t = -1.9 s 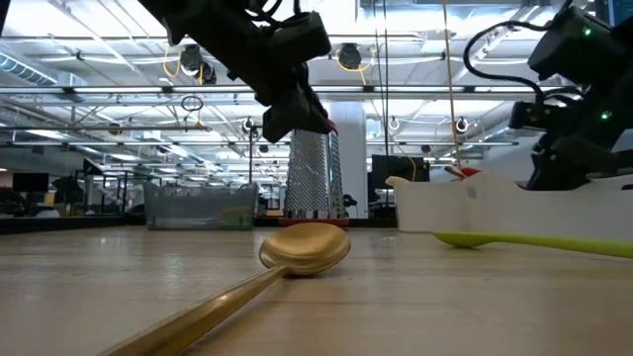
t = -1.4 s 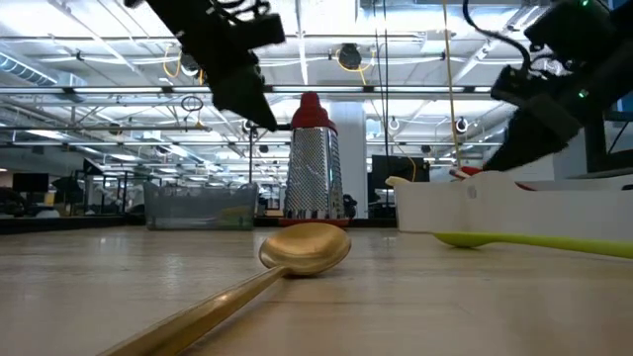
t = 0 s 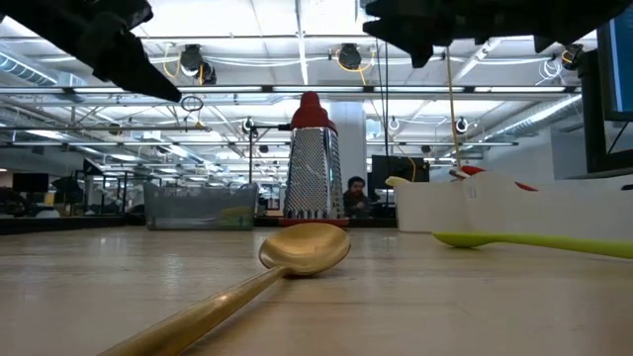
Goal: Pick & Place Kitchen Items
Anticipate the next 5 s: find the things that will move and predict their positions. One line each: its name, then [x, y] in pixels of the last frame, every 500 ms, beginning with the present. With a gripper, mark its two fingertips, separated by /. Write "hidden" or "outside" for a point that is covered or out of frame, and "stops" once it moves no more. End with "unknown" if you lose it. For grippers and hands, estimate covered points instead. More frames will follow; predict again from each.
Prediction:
robot's left gripper: [183, 96]/[182, 94] [184, 102]/[183, 100] [184, 102]/[183, 100] [184, 102]/[183, 100] [184, 102]/[183, 100] [184, 102]/[183, 100] [185, 100]/[184, 98] [188, 94]/[189, 90] [188, 90]/[185, 80] stops
robot's right gripper: [367, 6]/[364, 23] [361, 23]/[359, 36] [361, 23]/[359, 36] [362, 23]/[359, 37] [362, 23]/[359, 37] outside/[358, 10] [359, 0]/[358, 20] outside outside/[344, 16] [363, 82]/[329, 114] [457, 173]/[442, 186]

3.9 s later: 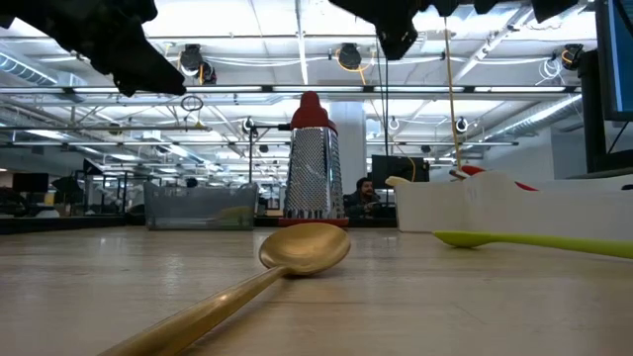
green plastic spoon: [539, 242] [539, 242] [539, 242] [539, 242] [539, 241] [500, 204] [424, 107] [365, 2] [343, 8] [345, 10] [354, 10]
robot's left gripper: [188, 90]/[186, 80] [188, 89]/[186, 79] [187, 91]/[184, 80] [186, 92]/[184, 81] [186, 91]/[184, 80] [186, 91]/[184, 81] [186, 87]/[180, 78] [238, 60]/[230, 56] [317, 21]/[310, 16] [348, 14]/[339, 12] [346, 17]/[346, 17]
robot's right gripper: outside [363, 46]/[329, 86] [439, 188]/[421, 198] [542, 206]/[524, 213] [524, 236]/[515, 240] [503, 241]/[501, 242] [397, 62]/[392, 63] outside outside outside outside

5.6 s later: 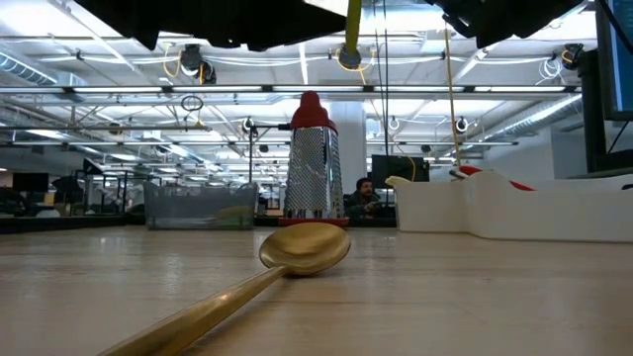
green plastic spoon: [354, 10] [347, 6] [340, 14] [329, 36] [326, 37] [316, 51] [303, 52] [310, 37] [314, 29] [311, 31] [312, 36]
robot's left gripper: [349, 21]/[343, 22] [364, 8]/[360, 7] [359, 45]/[358, 46] [334, 86]/[333, 90] [312, 87]/[312, 94] [284, 74]/[283, 82] [280, 69]/[279, 75] [303, 64]/[302, 68] [311, 54]/[310, 59] [313, 47]/[312, 52] [323, 42]/[322, 47]
robot's right gripper: outside outside outside outside [336, 58]/[336, 53] [354, 82]/[355, 71] [350, 20]/[359, 24] outside [320, 45]/[328, 66] [312, 22]/[315, 47] [312, 30]/[316, 54]

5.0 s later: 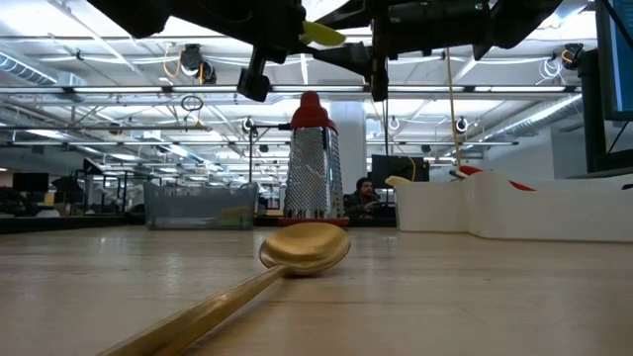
green plastic spoon: [312, 36] [319, 30] [320, 48] [335, 56] [335, 66] [333, 76] [345, 80] [354, 91] [411, 87] [479, 116] [513, 146]
robot's left gripper: [323, 42]/[322, 47] [320, 44]/[319, 49] [322, 45]/[320, 51] [305, 50]/[304, 56] [304, 63]/[302, 69] [300, 69]/[298, 75] [317, 65]/[316, 71] [320, 71]/[318, 82] [302, 70]/[305, 93] [295, 88]/[300, 107] [310, 100]/[311, 104]
robot's right gripper: [312, 30]/[316, 54] [312, 29]/[316, 53] [313, 39]/[314, 45] [326, 47]/[327, 50] [328, 26]/[328, 31] [326, 71]/[331, 75] [326, 88]/[329, 89] [334, 107]/[335, 107] [392, 118]/[393, 118] [464, 128]/[464, 128] [498, 168]/[499, 167]

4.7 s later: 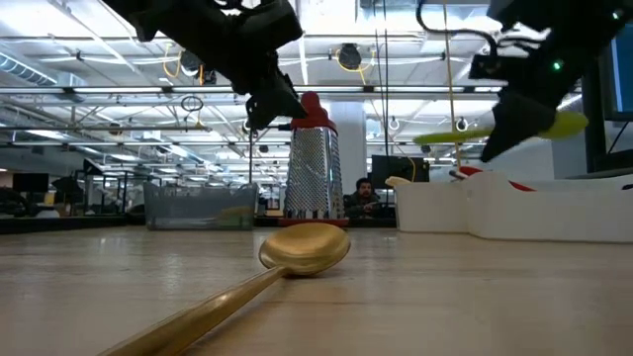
green plastic spoon: [506, 132] [517, 155] [527, 178] [528, 188] stops
robot's left gripper: [298, 94]/[306, 110] [285, 81]/[285, 80] [240, 33]/[237, 27] stops
robot's right gripper: [483, 152]/[483, 151] [506, 176]/[507, 175] [508, 187]/[510, 183] [507, 193]/[510, 183] [481, 162]/[485, 158] [411, 72]/[412, 83] [397, 89]/[398, 99] [385, 83]/[387, 94] [381, 77]/[384, 89] stops

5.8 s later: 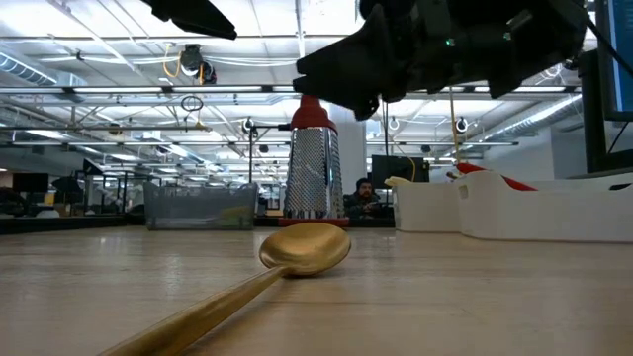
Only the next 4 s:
gold metal spoon: [247, 289] [247, 289] [247, 289] [247, 289] [247, 289] [253, 289] [252, 289] [248, 284] [243, 264]
robot's left gripper: [239, 36]/[236, 30] [239, 35]/[238, 25] [219, 51]/[215, 38] [203, 78]/[197, 62] [198, 66]/[188, 45] stops
robot's right gripper: [302, 68]/[300, 85] [292, 79]/[291, 95] [296, 91]/[294, 106] [300, 98]/[297, 115] [289, 77]/[279, 114] [313, 219]/[308, 239] [325, 213]/[318, 235] [312, 251]/[311, 256] [307, 237]/[307, 238]

